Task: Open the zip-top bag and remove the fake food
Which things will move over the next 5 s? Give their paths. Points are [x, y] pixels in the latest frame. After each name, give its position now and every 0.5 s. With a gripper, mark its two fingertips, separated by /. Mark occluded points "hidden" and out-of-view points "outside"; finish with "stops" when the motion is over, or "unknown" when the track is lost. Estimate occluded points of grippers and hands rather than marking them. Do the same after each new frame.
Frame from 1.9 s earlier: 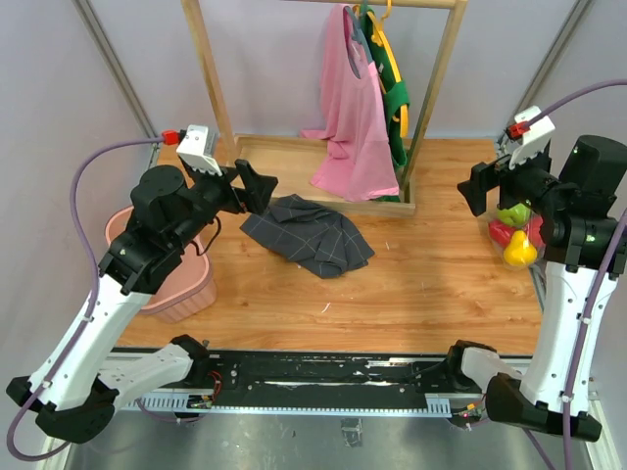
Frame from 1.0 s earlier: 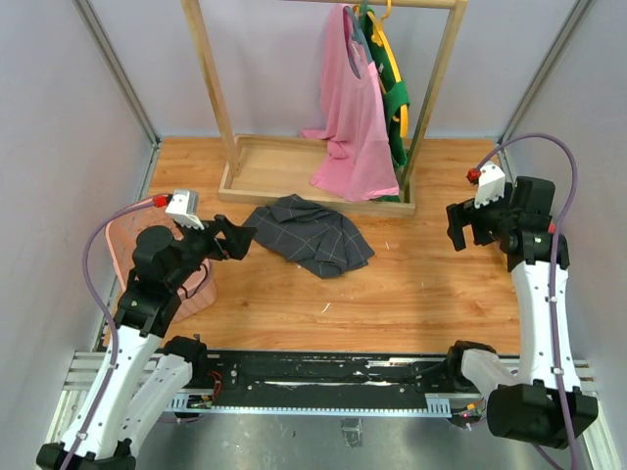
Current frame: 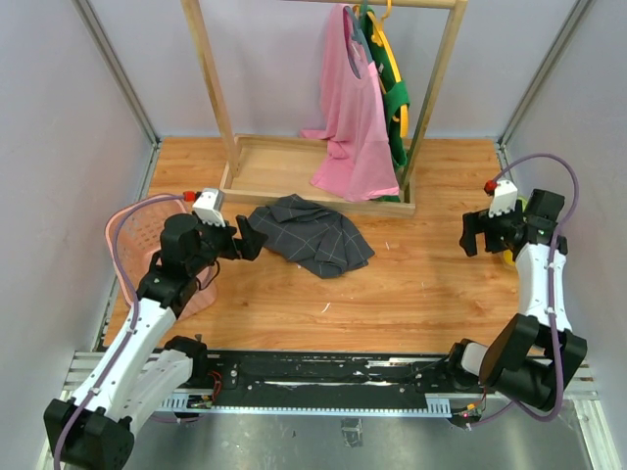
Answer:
clear zip-top bag of fake food: [519, 233] [519, 233] [519, 233] [521, 232] [523, 231] [525, 230] [523, 231] [500, 236] [454, 242] stops
robot's left gripper: [237, 230]/[266, 235] [231, 229]/[261, 232] [224, 229]/[254, 230] [226, 227]/[255, 228] [232, 234]/[260, 235] [231, 227]/[259, 231] stops
robot's right gripper: [462, 241]/[495, 232] [477, 243]/[513, 235] [486, 243]/[525, 237] [495, 238]/[534, 232] [503, 242]/[541, 237] [501, 255]/[538, 250] [508, 263]/[538, 261] [475, 253]/[504, 251] [437, 250]/[466, 233] [458, 244]/[491, 240] [438, 247]/[464, 242]

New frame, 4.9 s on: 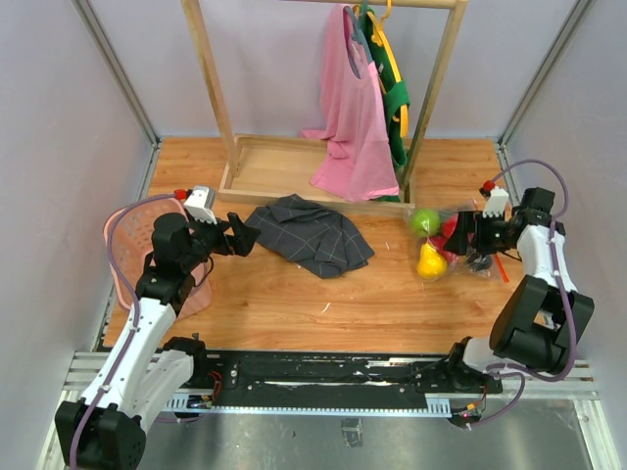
clear zip-top bag of fake food: [454, 242] [445, 242] [442, 242] [424, 243] [407, 249] [396, 253] [396, 253] [396, 253] [394, 253] [392, 254] [387, 256]
robot's left gripper: [231, 225]/[259, 230] [233, 225]/[261, 231] [234, 225]/[261, 232] [235, 225]/[262, 232] [248, 227]/[271, 237] [327, 270]/[339, 281] [380, 303]/[395, 306] [403, 309]/[421, 306] [403, 307]/[417, 304] [410, 304]/[412, 303] [375, 300]/[375, 300]
robot's right gripper: [444, 247]/[471, 244] [411, 258]/[430, 237] [485, 242]/[497, 242] [439, 254]/[447, 251] [417, 249]/[437, 228] [418, 246]/[442, 226] [425, 239]/[450, 222] stops

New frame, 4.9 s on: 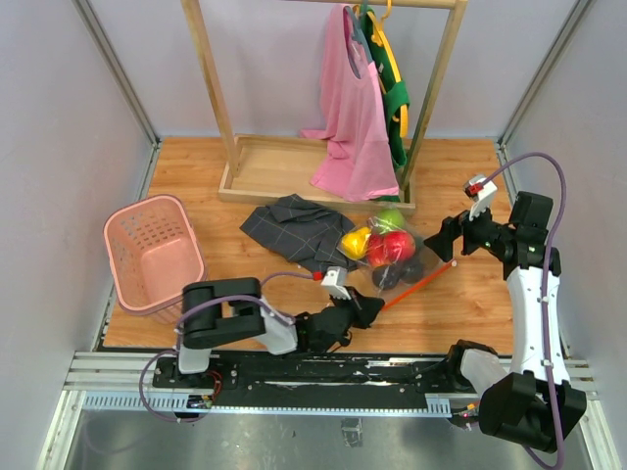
clear zip-top bag of fake food: [391, 255] [366, 264] [355, 268] [354, 268] [353, 268] [353, 268] [353, 267] [353, 262] [354, 257] [356, 248] [359, 242]
robot's left gripper: [383, 300]/[383, 300] [328, 287]/[328, 287] [283, 270]/[305, 269] [310, 305]/[324, 307] [334, 314]/[344, 312] [350, 312]/[357, 308] [348, 315]/[357, 309] [352, 303]/[353, 302] [345, 286]/[345, 286] [349, 258]/[349, 258] [363, 246]/[363, 246]
robot's right gripper: [426, 240]/[452, 223] [411, 254]/[430, 228] [394, 293]/[399, 256] [395, 307]/[391, 268] [395, 306]/[392, 268] [396, 307]/[392, 269] [396, 307]/[392, 269] [396, 308]/[391, 270] [396, 312]/[389, 274] [391, 303]/[387, 265] [386, 281]/[388, 256]

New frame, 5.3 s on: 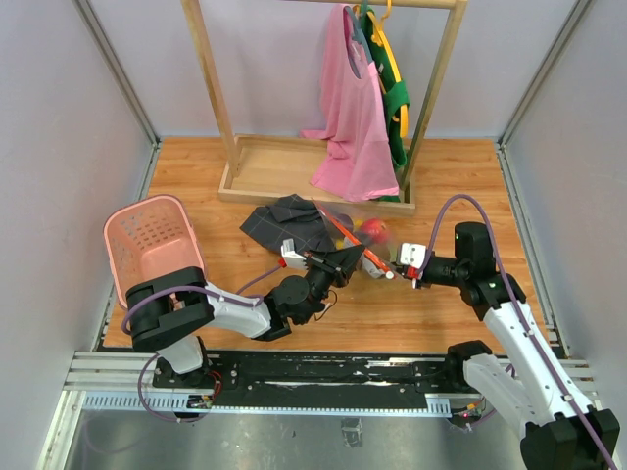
clear zip-top bag of fake food: [361, 242] [362, 246] [364, 250] [364, 250] [364, 251] [365, 253] [367, 256] [370, 265] [370, 268] [371, 273] [370, 274]
robot's left gripper: [363, 245]/[363, 245] [353, 254]/[353, 249] [346, 261]/[362, 277] [351, 246]/[359, 275] [364, 239]/[366, 260] [369, 256]/[369, 256] [369, 255]/[369, 255] [374, 240]/[374, 240] [367, 238]/[367, 238] [357, 249]/[364, 257] [364, 221]/[378, 245]
robot's right gripper: [388, 267]/[388, 264] [386, 269]/[386, 267] [387, 269]/[387, 267] [387, 271]/[387, 270] [387, 273]/[387, 272] [387, 273]/[387, 271] [384, 282]/[389, 251] [381, 268]/[386, 241] [378, 241]/[379, 236] [375, 248]/[375, 247] [374, 251]/[374, 250]

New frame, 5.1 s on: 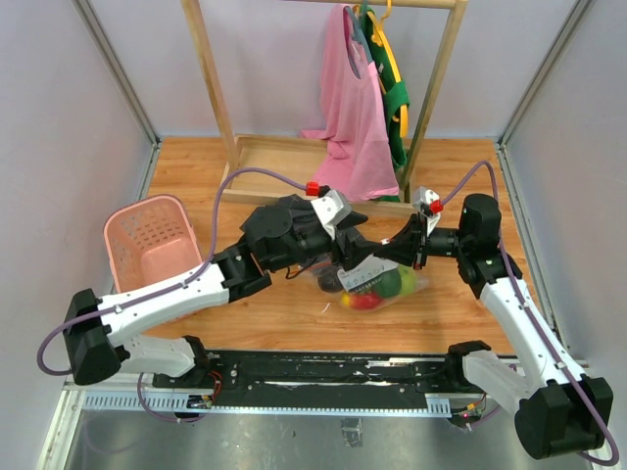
robot's left gripper: [369, 221]/[382, 245] [381, 228]/[391, 244] [381, 229]/[390, 244] [383, 233]/[391, 247] [386, 240]/[387, 241] [379, 242]/[379, 243] [372, 243]/[373, 244] [365, 246]/[365, 246] [358, 248]/[359, 248] [353, 249]/[353, 250] [348, 250]/[349, 251]

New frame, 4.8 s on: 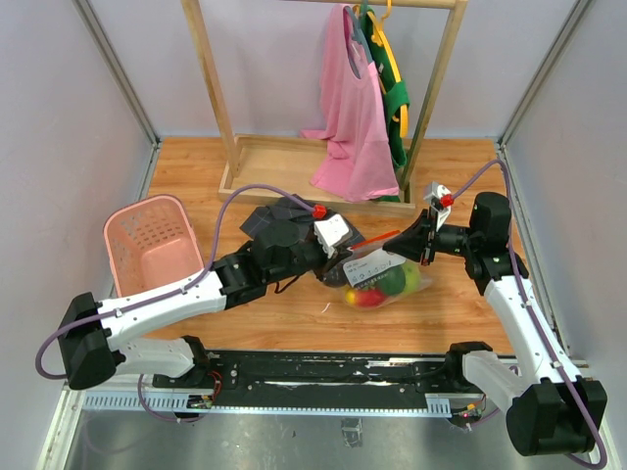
clear zip-top bag of fake food: [375, 271] [375, 271] [374, 271] [374, 271] [374, 271] [374, 271] [374, 271] [373, 271] [373, 274] [373, 284] [373, 286]
robot's left gripper: [350, 250]/[350, 250] [345, 252]/[345, 252] [340, 253]/[341, 254] [332, 256]/[333, 256] [324, 259]/[325, 260] [313, 263]/[313, 264] [308, 264]/[308, 264] [304, 265]/[305, 265] [293, 253]/[315, 269] [310, 256]/[322, 264] [322, 263]/[333, 276]
robot's right gripper: [384, 245]/[384, 244] [385, 244]/[385, 243] [385, 244]/[385, 243] [385, 244]/[385, 243] [386, 243]/[387, 242] [386, 243]/[387, 242] [387, 242]/[387, 241] [387, 242]/[388, 241] [388, 243]/[388, 242] [375, 266]/[375, 264] [369, 281]/[369, 280]

